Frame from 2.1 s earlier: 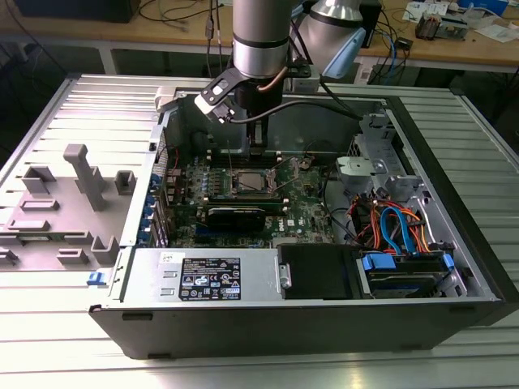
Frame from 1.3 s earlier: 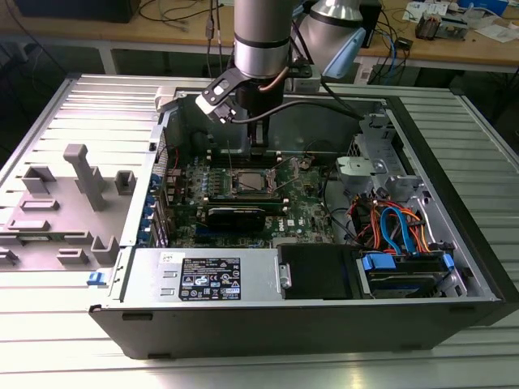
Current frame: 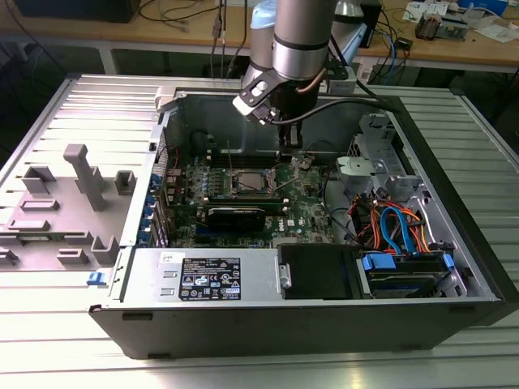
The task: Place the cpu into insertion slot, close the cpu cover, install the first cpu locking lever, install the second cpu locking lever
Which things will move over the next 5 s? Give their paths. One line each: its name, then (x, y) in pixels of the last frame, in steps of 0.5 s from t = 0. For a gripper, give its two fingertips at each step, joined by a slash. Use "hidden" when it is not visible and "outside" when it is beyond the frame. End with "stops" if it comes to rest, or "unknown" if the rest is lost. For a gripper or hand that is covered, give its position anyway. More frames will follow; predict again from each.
gripper: (284, 161)/(284, 161) (293, 161)/(293, 161) (304, 162)/(304, 161) (308, 163)/(308, 163) (307, 168)/(307, 168) (305, 169)/(305, 169) (301, 168)/(301, 168) (299, 167)/(299, 167) stops

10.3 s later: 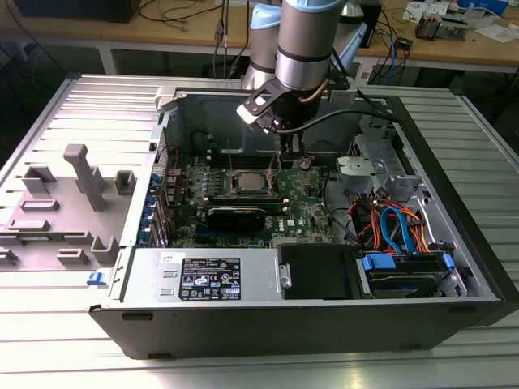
metal CPU socket cover: (273, 169) (272, 169) (271, 169) (270, 169) (266, 172) (261, 175) (257, 177) (252, 180) stops
gripper: (285, 167)/(285, 167) (284, 167)/(284, 167) (283, 167)/(283, 167) (281, 167)/(281, 167) (279, 167)/(279, 167) (277, 167)/(277, 167) (276, 167)/(276, 167) stops

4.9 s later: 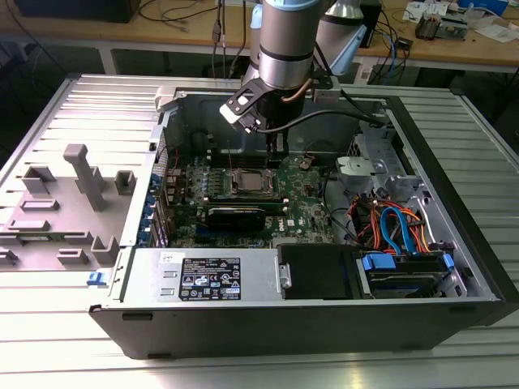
gripper: (272, 167)/(272, 167) (271, 167)/(271, 167) (264, 168)/(263, 168) (264, 168)/(263, 168) (264, 168)/(263, 168) (264, 168)/(263, 168) (261, 168)/(261, 168) (254, 172)/(253, 171) (244, 176)/(244, 176) stops

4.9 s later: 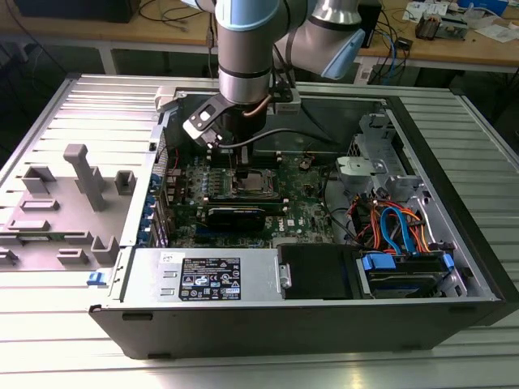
gripper: (242, 177)/(242, 176) (241, 179)/(241, 178) (239, 181)/(239, 181) (239, 182)/(239, 182) (240, 179)/(240, 179) (251, 179)/(251, 179) (254, 179)/(254, 179) stops

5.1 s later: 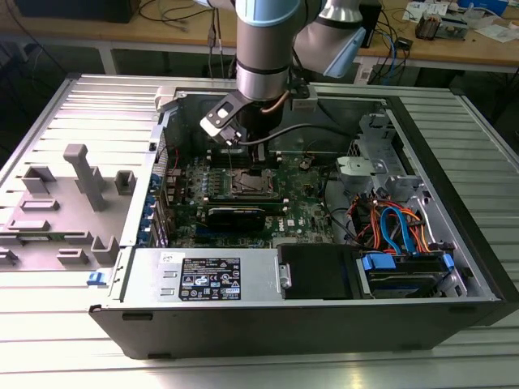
gripper: (255, 175)/(255, 175) (255, 171)/(255, 171) (255, 168)/(255, 168) (256, 165)/(256, 165) (256, 163)/(256, 163) (256, 163)/(256, 163) (256, 163)/(256, 162) (256, 159)/(256, 159) stops

